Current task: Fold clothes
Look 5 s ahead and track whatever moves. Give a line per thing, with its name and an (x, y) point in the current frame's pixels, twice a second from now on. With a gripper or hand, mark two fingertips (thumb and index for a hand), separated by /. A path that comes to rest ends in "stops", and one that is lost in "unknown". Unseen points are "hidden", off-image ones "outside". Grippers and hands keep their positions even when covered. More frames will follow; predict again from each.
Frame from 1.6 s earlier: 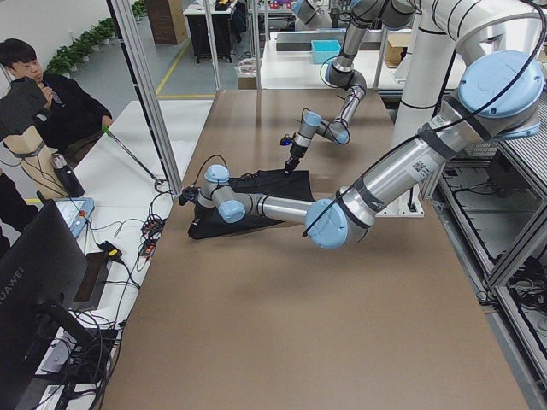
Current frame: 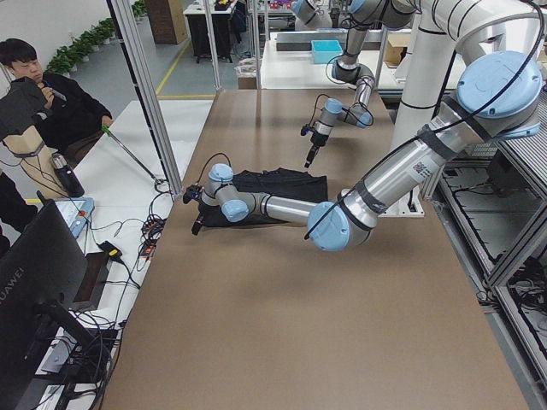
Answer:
right gripper: (305, 167)/(308, 168) (307, 169)/(311, 170) (308, 172)/(315, 172) (309, 176)/(316, 175) (311, 179)/(318, 178) (314, 181)/(321, 180) (315, 181)/(321, 180) (315, 180)/(320, 180) (315, 179)/(319, 179) (316, 179)/(319, 179) (311, 177)/(314, 177)

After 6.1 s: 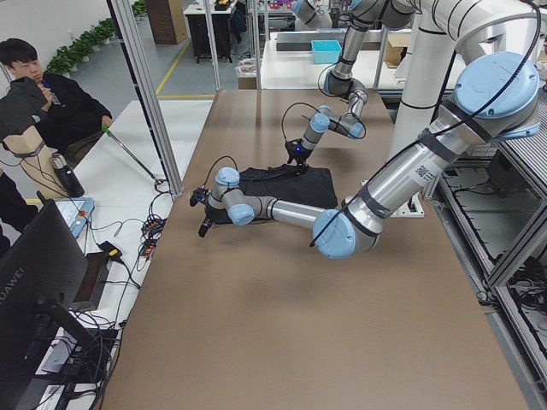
left gripper: (199, 236)/(203, 237) (199, 236)/(203, 237) (199, 236)/(203, 237) (199, 236)/(203, 237) (199, 235)/(203, 237) (199, 235)/(203, 237) (199, 236)/(203, 238) (208, 239)/(211, 241) (225, 236)/(228, 238) (248, 230)/(252, 232) (272, 223)/(276, 226)
right gripper: (300, 173)/(303, 173) (294, 175)/(296, 175) (286, 172)/(289, 172) (277, 170)/(280, 170) (267, 173)/(269, 173) (260, 172)/(263, 172) (255, 171)/(259, 170) (249, 157)/(254, 156) (248, 152)/(254, 149) (250, 151)/(256, 147) (253, 150)/(259, 146)

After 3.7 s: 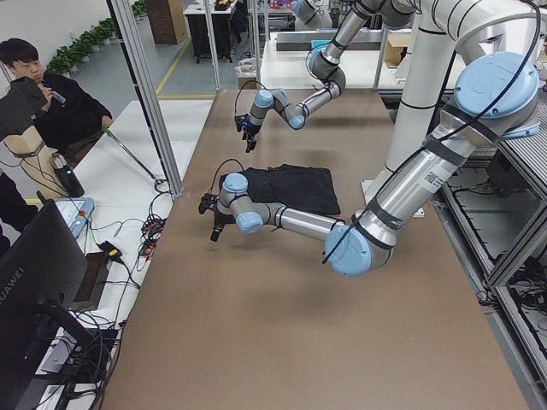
left gripper: (211, 240)/(215, 242) (234, 233)/(238, 236) (258, 227)/(262, 230) (281, 220)/(285, 224) (283, 221)/(286, 224) (281, 222)/(285, 225) (284, 222)/(287, 225) (286, 223)/(290, 226) (296, 224)/(300, 228) (317, 227)/(323, 231) (330, 230)/(337, 234)
right gripper: (246, 152)/(252, 149) (249, 151)/(255, 148) (251, 150)/(257, 147) (254, 150)/(260, 145) (254, 149)/(260, 145) (255, 149)/(261, 145) (261, 153)/(266, 151) (267, 157)/(271, 156) (273, 160)/(278, 161) (281, 164)/(288, 163) (285, 166)/(293, 164)

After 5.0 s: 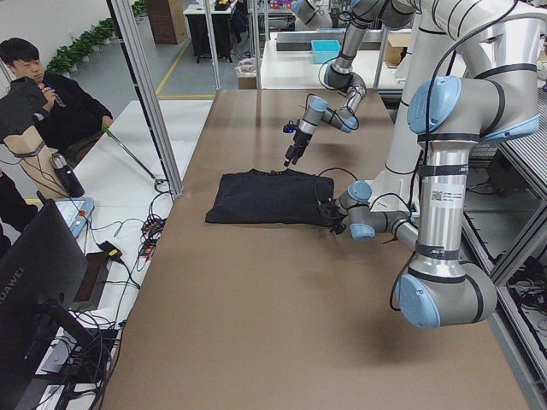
black garment: (273, 197) (273, 197) (273, 197) (273, 197) (273, 197) (273, 197) (273, 197) (273, 197) (273, 197) (275, 196) (287, 191)
left gripper: (330, 230)/(337, 234) (329, 228)/(336, 232) (329, 227)/(335, 230) (328, 225)/(334, 229) (328, 224)/(334, 227) (327, 223)/(333, 226) (327, 223)/(333, 226) (328, 223)/(333, 226) (328, 222)/(332, 224) (332, 218)/(334, 220) (348, 199)/(351, 201)
right gripper: (285, 166)/(293, 164) (286, 165)/(294, 163) (286, 163)/(295, 162) (288, 162)/(296, 161) (293, 164)/(301, 162) (299, 166)/(307, 164) (308, 172)/(314, 171) (312, 175)/(317, 174) (313, 174)/(316, 174) (315, 171)/(318, 172) (331, 158)/(334, 159)

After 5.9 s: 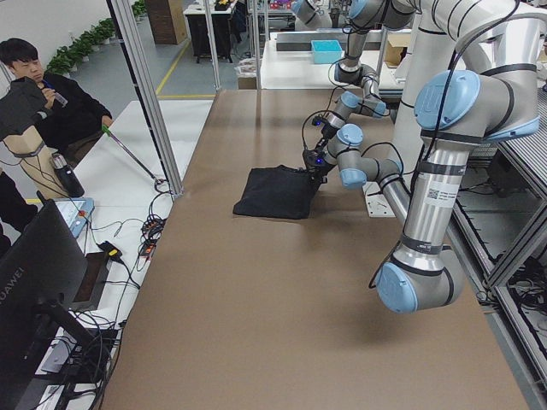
black garment: (279, 192) (274, 191) (270, 190) (266, 189) (263, 189) (263, 189) (263, 189) (263, 189) (263, 189) (262, 186) (261, 184)
small blue and silver device: (57, 97) (57, 97) (57, 98) (57, 98) (58, 97) (76, 106) (95, 115) (105, 127) (96, 139) hidden hidden
left gripper: (319, 182)/(321, 184) (295, 187)/(297, 189) (271, 192)/(273, 194) (249, 194)/(253, 196) (233, 190)/(239, 191) (231, 192)/(237, 193) (231, 194)/(237, 195) stops
right gripper: (313, 156)/(315, 157) (295, 158)/(298, 158) (277, 159)/(280, 160) (262, 156)/(265, 156) (252, 144)/(257, 145) (256, 151)/(262, 152) (262, 159)/(268, 160) (262, 163)/(268, 164) (262, 164)/(265, 164) (255, 159)/(258, 160) (250, 155)/(253, 156)
hand on the left: (46, 89)/(53, 91) (47, 89)/(54, 92) (48, 90)/(56, 92) (49, 90)/(56, 92) (48, 90)/(56, 92) (68, 99)/(75, 103) (90, 109)/(96, 114) (103, 123)/(108, 126) (93, 139)/(97, 143) (100, 129)/(106, 137) (91, 130)/(95, 140)

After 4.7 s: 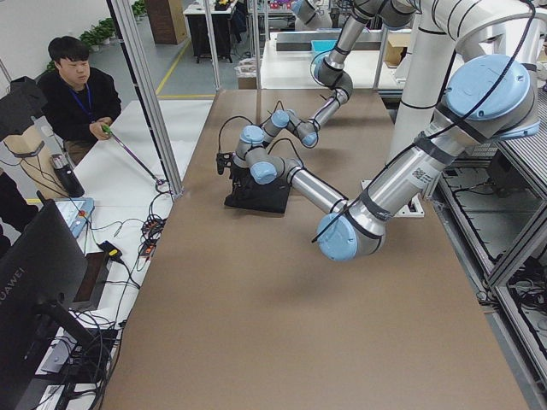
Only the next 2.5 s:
green-handled reacher tool: (134, 158) (123, 161) stops
left gripper: (232, 197)/(237, 198) (232, 198)/(236, 199) (215, 233)/(219, 234) (185, 294)/(190, 297) (155, 355)/(161, 360) (138, 389)/(145, 394)
right gripper: (253, 158)/(256, 159) (248, 154)/(252, 155) (249, 135)/(254, 136) (255, 106)/(259, 107) (260, 77)/(265, 77) (263, 61)/(268, 61)
hand on the left: (103, 126)/(109, 135) (86, 133)/(89, 142) (81, 136)/(82, 145) (84, 136)/(86, 145) (88, 136)/(89, 145) (90, 136)/(91, 145)

